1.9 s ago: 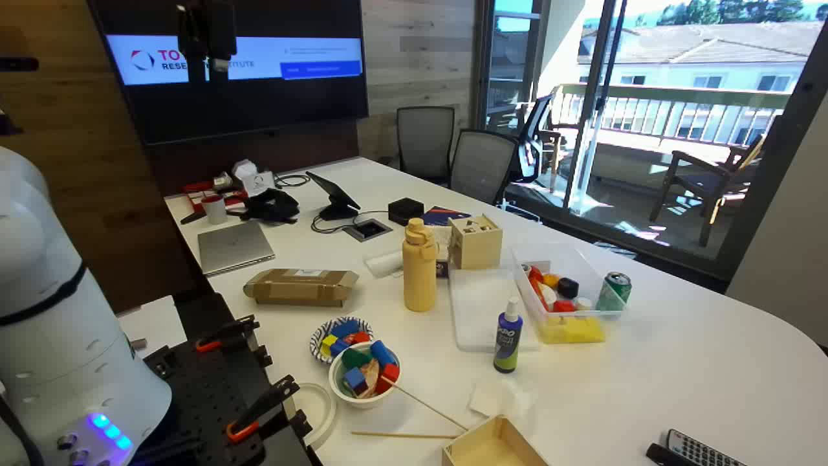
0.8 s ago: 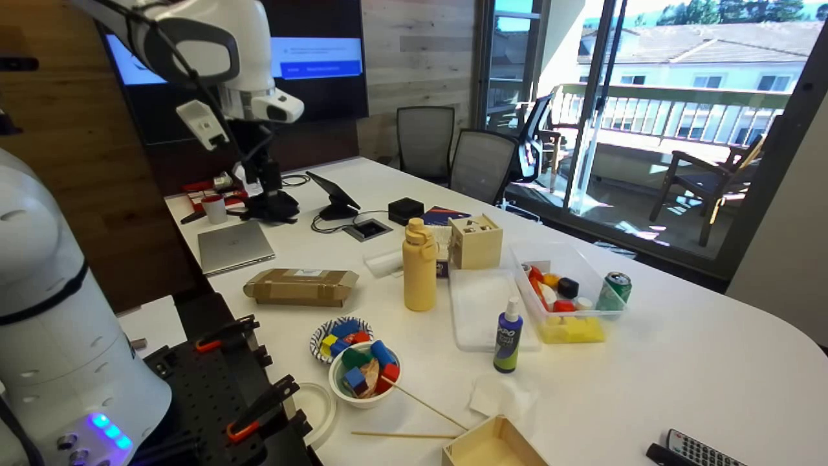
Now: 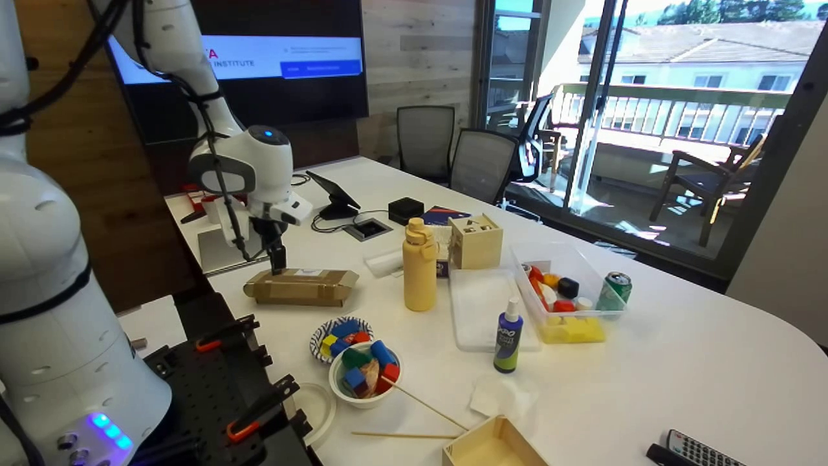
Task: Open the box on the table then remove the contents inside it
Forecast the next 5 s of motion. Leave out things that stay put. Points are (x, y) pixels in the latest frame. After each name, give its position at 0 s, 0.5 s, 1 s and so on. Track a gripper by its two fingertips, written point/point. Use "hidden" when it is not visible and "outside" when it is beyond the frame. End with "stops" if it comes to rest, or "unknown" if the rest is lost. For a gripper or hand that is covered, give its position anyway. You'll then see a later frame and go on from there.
brown cardboard box: (301, 286) (301, 286) (301, 286) (301, 286) (301, 285) (301, 276) (300, 269) stops
gripper: (278, 273)/(268, 250) (289, 291)/(281, 266) (293, 302)/(284, 277) (297, 305)/(287, 280) (302, 298)/(293, 274) (301, 277)/(290, 253) (296, 254)/(282, 231) (297, 241)/(281, 220) (310, 233)/(291, 216) (304, 253)/(283, 241) (309, 249)/(287, 243)

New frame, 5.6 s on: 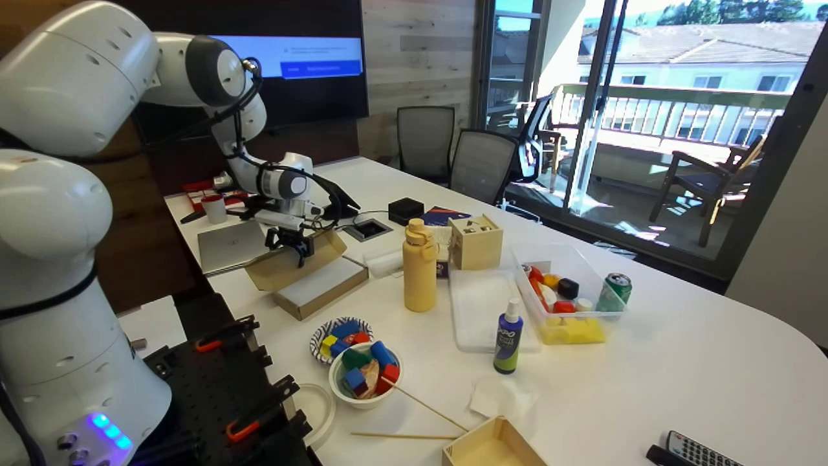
gripper: (301, 266)/(276, 260) (292, 281)/(266, 274) (291, 294)/(265, 286) (292, 294)/(268, 285) (292, 277)/(272, 260) (290, 255)/(272, 236) (316, 243)/(297, 226) (334, 268)/(317, 255) (339, 278)/(323, 266) (354, 275)/(339, 264) (355, 282)/(341, 271)

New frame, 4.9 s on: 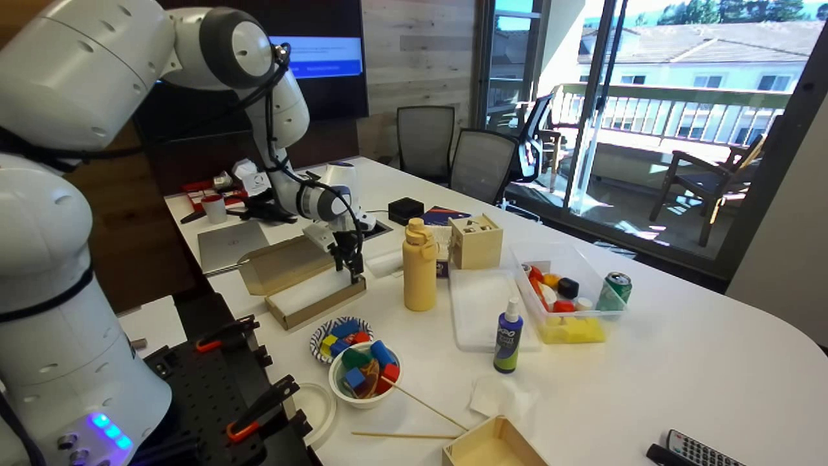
gripper: (355, 281)/(341, 269) (353, 279)/(345, 272) (350, 276)/(349, 276) (345, 271)/(345, 271) (341, 262)/(338, 258) (333, 272)/(322, 260) (334, 268)/(319, 256) (331, 274)/(315, 263) (337, 273)/(321, 265) stops

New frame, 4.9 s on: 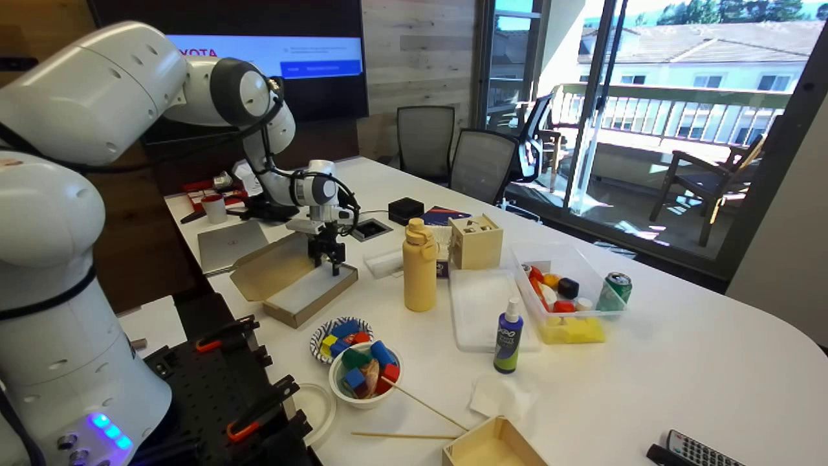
white foam sheet: (309, 287) (308, 287) (306, 284) (319, 275) (343, 261) (366, 247) (380, 251) (390, 264) (395, 271) stops
gripper: (336, 274)/(320, 270) (330, 274)/(323, 272) (328, 273)/(325, 273) (322, 253)/(320, 252) (330, 217)/(328, 217) (366, 211)/(364, 212) (385, 227)/(379, 231) (376, 234)/(359, 238) (345, 235)/(327, 231) (325, 266)/(312, 257) (317, 286)/(307, 274)

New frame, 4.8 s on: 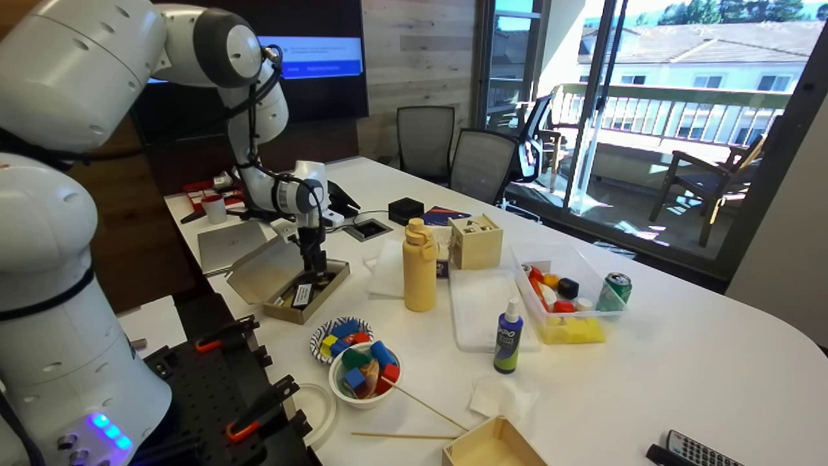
gripper: (320, 280)/(309, 269) (319, 289)/(311, 276) (321, 290)/(313, 277) (319, 291)/(312, 281) (315, 282)/(313, 279) (314, 281)/(314, 279) (319, 282)/(316, 270) (321, 281)/(318, 262) (326, 289)/(324, 271) stops

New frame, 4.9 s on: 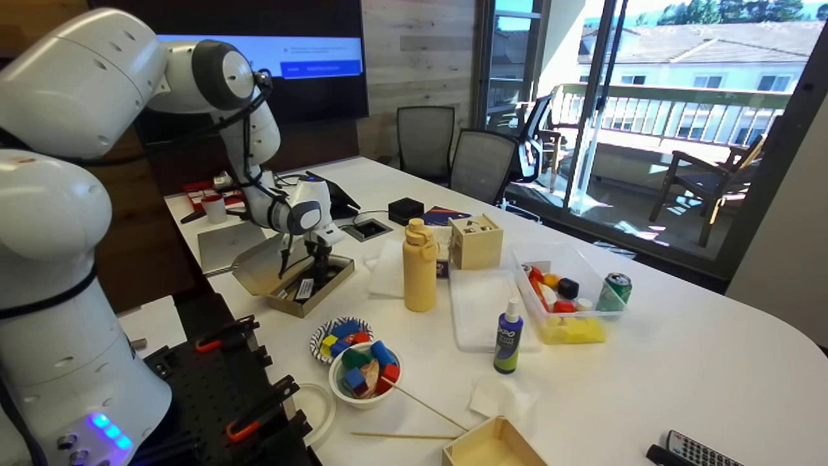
brown cardboard box: (294, 271) (294, 272) (294, 272) (294, 270) (295, 267) (296, 261) (296, 258) (309, 256) (322, 254) stops
black power adapter with cable: (307, 283) (307, 283) (307, 283) (308, 282) (310, 279) (314, 267) (319, 251) (346, 234) (373, 217) (388, 199) (379, 214)
gripper: (323, 288)/(326, 272) (325, 289)/(332, 273) (327, 289)/(334, 276) (327, 290)/(330, 286) (329, 286)/(329, 286) (328, 253)/(328, 253) (325, 212)/(325, 212) (348, 170)/(348, 170) (381, 149)/(381, 149) (398, 131)/(398, 131) (389, 130)/(389, 130)

